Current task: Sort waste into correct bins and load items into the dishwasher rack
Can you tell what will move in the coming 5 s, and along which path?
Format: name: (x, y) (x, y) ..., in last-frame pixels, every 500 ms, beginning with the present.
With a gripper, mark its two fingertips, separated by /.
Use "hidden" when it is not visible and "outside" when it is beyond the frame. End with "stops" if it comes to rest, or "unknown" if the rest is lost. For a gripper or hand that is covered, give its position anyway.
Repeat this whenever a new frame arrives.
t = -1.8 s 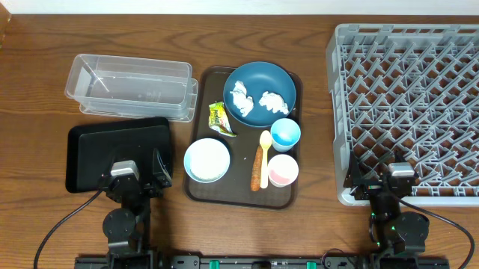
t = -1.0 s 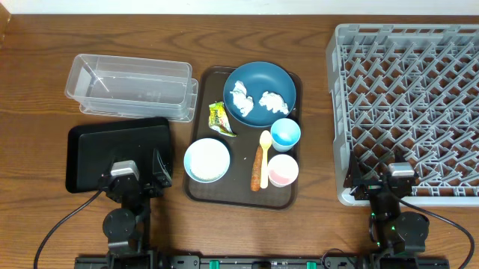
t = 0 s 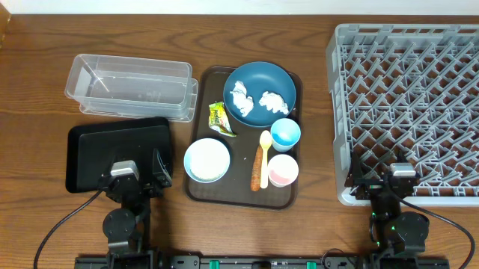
left gripper: (114, 152)/(156, 149) (114, 150)/(158, 148) (124, 126)/(163, 126) (139, 116)/(173, 116) (179, 110)/(206, 113) (207, 119)/(234, 126) (211, 122)/(237, 130) (211, 123)/(237, 130) (213, 123)/(234, 129) (216, 124)/(228, 127) (216, 118)/(223, 120)
right gripper: (355, 152)/(400, 150) (361, 152)/(409, 149) (365, 125)/(412, 121) (359, 109)/(400, 106) (357, 106)/(397, 103) stops

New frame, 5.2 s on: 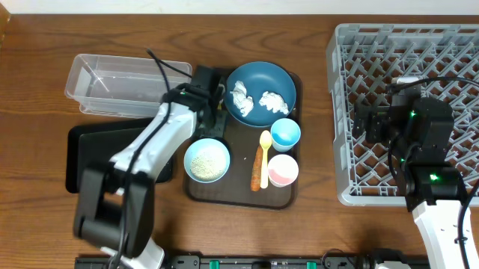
yellow-green snack wrapper: (216, 104) hidden hidden (171, 89) stops
crumpled white napkin: (241, 99) (241, 99) (241, 99) (241, 99) (241, 99) hidden hidden hidden hidden hidden (145, 89)
left gripper: (215, 114)/(222, 116) (180, 89)/(187, 90) (175, 84)/(185, 87) (204, 83)/(223, 88) (233, 96)/(253, 103) (235, 102)/(254, 109) (237, 99)/(247, 104) (208, 77)/(217, 81) (160, 76)/(170, 78) (197, 77)/(214, 81) (234, 86)/(253, 92)

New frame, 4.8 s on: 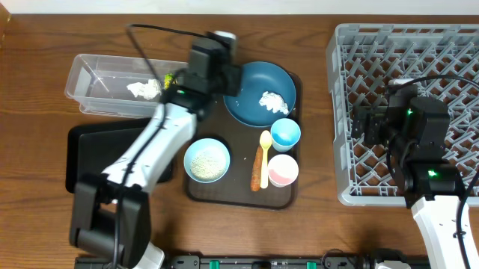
crumpled white napkin: (274, 102) (274, 102) (274, 102) (268, 100) (211, 60) (164, 75) (155, 95) (155, 100) stops
light blue cup: (285, 134) (285, 134) (285, 134) (285, 134) (285, 134) (285, 134) (285, 134) (285, 134) (285, 134) (280, 137) (263, 95)
left gripper: (220, 78)/(240, 83) (254, 98)/(271, 105) (263, 102)/(269, 106) (256, 99)/(263, 103) (198, 66)/(204, 69) (154, 75)/(162, 77) (143, 78)/(163, 79) (212, 96)/(232, 103) (260, 122)/(274, 129) (271, 133)/(277, 137) (247, 91)/(254, 95)
right gripper: (356, 108)/(395, 105) (355, 109)/(394, 105) (355, 109)/(394, 105) (355, 109)/(394, 105) (355, 109)/(394, 105) (355, 109)/(394, 105) (355, 109)/(394, 105) (355, 110)/(394, 106) (354, 111)/(394, 107) (354, 111)/(394, 108) (353, 103)/(382, 105)

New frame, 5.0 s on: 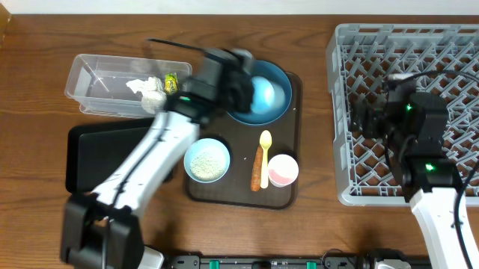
light blue cup: (263, 95) (270, 92) (276, 89) (287, 95) (287, 95) (288, 93) (299, 85) (341, 63) (414, 75) (468, 120) (477, 148)
left gripper: (247, 91)/(254, 95) (251, 88)/(257, 92) (256, 84)/(260, 90) (270, 90)/(273, 95) (270, 89)/(273, 94) (267, 89)/(270, 94) (245, 88)/(249, 94) (205, 88)/(210, 96) (180, 88)/(186, 98) (174, 88)/(180, 99) (174, 88)/(180, 99)
right gripper: (353, 103)/(382, 105) (328, 93)/(341, 112) (303, 84)/(301, 120) (295, 80)/(293, 117) (293, 80)/(288, 115) (292, 80)/(285, 111) (308, 76)/(293, 99) (351, 60)/(332, 76) (422, 74)/(402, 87) outside (478, 133)/(472, 148)

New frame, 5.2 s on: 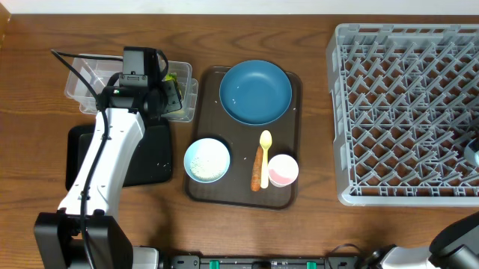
light blue cup: (476, 152) (466, 155) (466, 155) hidden hidden hidden hidden hidden (466, 155) stops
pink cup: (282, 170) (282, 170) (282, 170) (282, 170) (282, 170) (280, 173) (263, 124) (261, 91) (260, 66) (263, 68) (265, 71)
left gripper: (174, 88)/(180, 99) (175, 88)/(181, 99) (196, 104)/(206, 111) (245, 141)/(257, 147) (263, 161)/(276, 167) (266, 165)/(272, 169) (244, 120)/(251, 124) (242, 90)/(247, 94) (240, 66)/(244, 71) (241, 68)/(246, 73) (243, 70)/(247, 75)
right gripper: (478, 133)/(472, 148) (470, 123)/(455, 133) (442, 86)/(427, 98) (378, 81)/(370, 96) (373, 81)/(367, 96) (373, 81)/(367, 96) (373, 78)/(367, 93) (327, 69)/(322, 98) (289, 62)/(285, 101) (283, 60)/(279, 98) (277, 57)/(273, 95)

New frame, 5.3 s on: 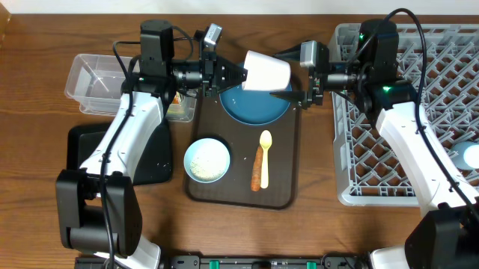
pink cup: (266, 72) (267, 69) (268, 66) (269, 63) (324, 57) (380, 52) (431, 63) hidden hidden hidden (478, 132)
left gripper: (244, 71)/(248, 76) (244, 70)/(247, 76) (243, 70)/(247, 77) (243, 69)/(247, 77) (203, 76)/(209, 87) (163, 84)/(171, 97) (156, 85)/(164, 99) stops
right gripper: (274, 55)/(269, 93) (276, 54)/(269, 88) (278, 52)/(268, 83) (280, 51)/(268, 78) (335, 51)/(320, 72) (391, 51)/(372, 65) (442, 61)/(421, 73) outside outside outside outside

